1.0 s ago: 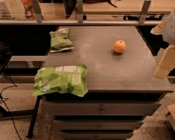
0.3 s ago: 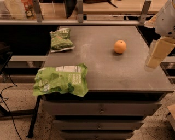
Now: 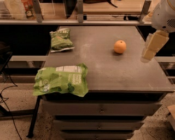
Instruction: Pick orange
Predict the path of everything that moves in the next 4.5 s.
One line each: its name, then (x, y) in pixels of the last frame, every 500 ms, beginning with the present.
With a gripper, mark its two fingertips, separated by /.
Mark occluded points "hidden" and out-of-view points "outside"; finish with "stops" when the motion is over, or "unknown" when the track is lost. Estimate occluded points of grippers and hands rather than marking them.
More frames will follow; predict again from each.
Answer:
orange: (120, 47) (120, 47) (120, 47) (120, 47) (120, 47) (120, 47) (120, 47) (119, 46) (118, 45) (118, 41)
robot gripper: (144, 61)/(143, 20) (140, 53)/(144, 17) (138, 50)/(145, 17) (135, 52)/(142, 23) (131, 55)/(137, 28) (126, 56)/(131, 30) (121, 57)/(127, 33) (117, 54)/(121, 37) (114, 51)/(118, 40) (115, 48)/(118, 37)

